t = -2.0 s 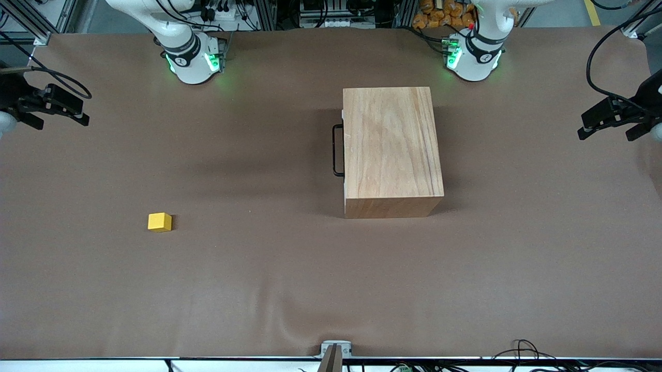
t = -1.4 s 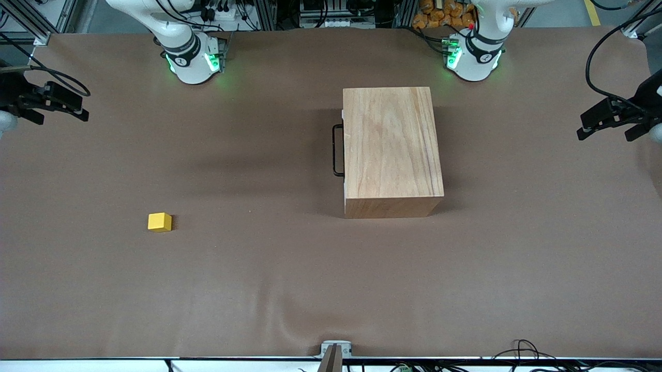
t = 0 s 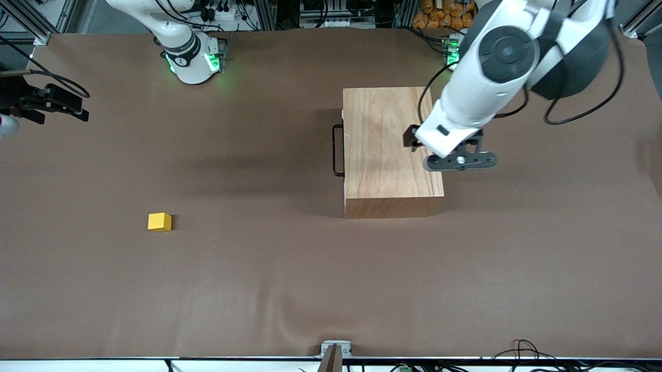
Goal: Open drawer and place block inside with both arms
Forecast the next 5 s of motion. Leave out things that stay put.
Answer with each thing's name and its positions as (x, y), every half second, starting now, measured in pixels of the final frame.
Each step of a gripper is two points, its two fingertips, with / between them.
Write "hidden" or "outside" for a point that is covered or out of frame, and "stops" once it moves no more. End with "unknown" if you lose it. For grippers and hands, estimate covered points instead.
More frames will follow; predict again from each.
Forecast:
robot's left gripper: (415, 148)/(453, 146) (372, 149)/(408, 146) (338, 141)/(372, 136) (315, 142)/(345, 137) (312, 147)/(342, 141) (301, 154)/(331, 148) (303, 158)/(332, 153) (304, 159)/(333, 154) (308, 157)/(336, 152) (307, 157)/(335, 154) (300, 157)/(328, 155)
robot's right gripper: (46, 120)/(86, 117) (50, 120)/(90, 118) (44, 121)/(83, 119) (42, 120)/(82, 118) (43, 119)/(82, 117) (42, 119)/(82, 117) (32, 138)/(73, 137) (20, 133)/(62, 133) stops

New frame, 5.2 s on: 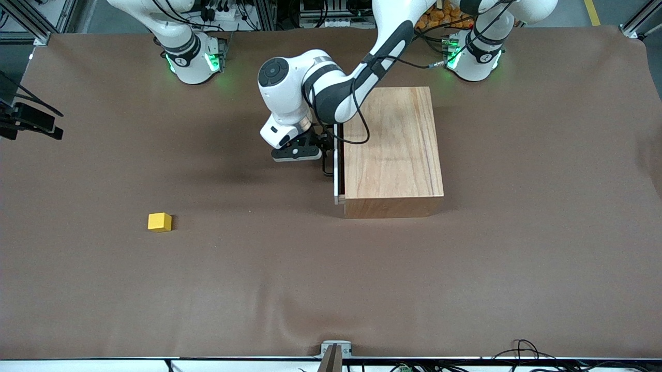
wooden drawer with black handle: (378, 151) (368, 151) (359, 151) (352, 151) stops
robot's left gripper: (295, 156)/(323, 154) (285, 158)/(314, 158) (276, 155)/(304, 156) (267, 153)/(296, 156) (258, 151)/(288, 155) (254, 141)/(285, 145) (274, 136)/(309, 138) (330, 134)/(369, 133) (414, 136)/(456, 136) (492, 124)/(539, 125) (527, 95)/(574, 92)
robot's right gripper: (18, 135)/(60, 135) (18, 135)/(60, 135) (18, 135)/(60, 135) (18, 135)/(60, 135) (18, 135)/(60, 135) (17, 135)/(60, 135) (15, 135)/(57, 135) (9, 142)/(51, 143) (52, 178)/(87, 181) (69, 186)/(101, 189) (90, 214)/(118, 212)

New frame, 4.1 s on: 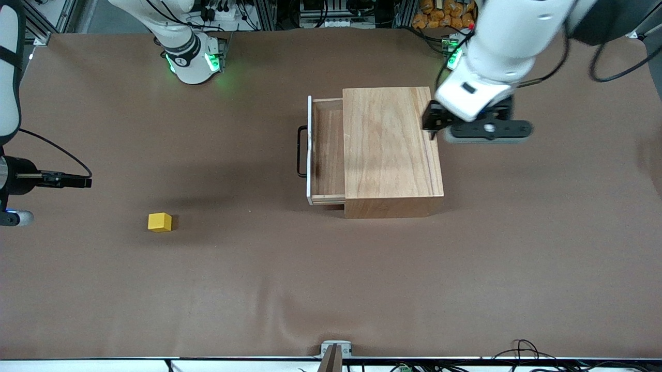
yellow block: (159, 222) (159, 222) (159, 222) (159, 222) (159, 222) (160, 223) (146, 210) (150, 176) (215, 157) (289, 151) (311, 148)
robot's left gripper: (430, 136)/(473, 136) (502, 118)/(549, 118) (541, 96)/(588, 93) (582, 112)/(629, 111) (587, 131)/(635, 130) (593, 134)/(642, 133) (594, 140)/(642, 138) (604, 135)/(654, 135) stops
robot's right gripper: (54, 180)/(88, 183) (75, 189)/(105, 192) (100, 217)/(127, 214) (128, 220)/(154, 216) (139, 223)/(165, 220) (152, 222)/(167, 220) (138, 217)/(154, 215) (125, 174)/(143, 171) (200, 150)/(219, 153) (294, 142)/(310, 149) (306, 140)/(316, 154)

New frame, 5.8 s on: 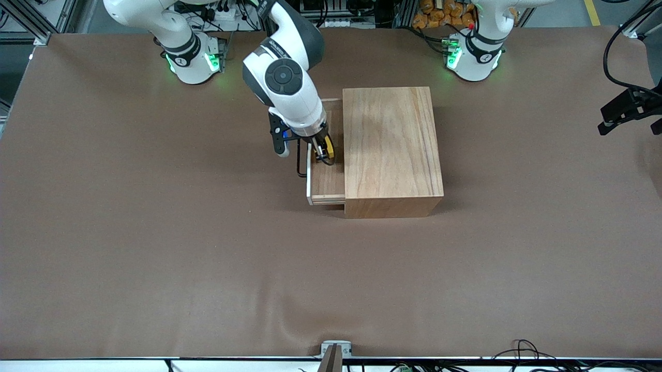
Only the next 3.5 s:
robot's left gripper: (603, 131)/(652, 130) (602, 131)/(651, 130) (601, 131)/(650, 130) (600, 131)/(649, 130) (592, 129)/(640, 129) stops
robot's right gripper: (322, 140)/(326, 156) (324, 143)/(327, 163) (313, 142)/(316, 171) (244, 135)/(261, 165) (152, 130)/(181, 152) (96, 131)/(131, 141) (65, 122)/(106, 121) (49, 109)/(91, 102)

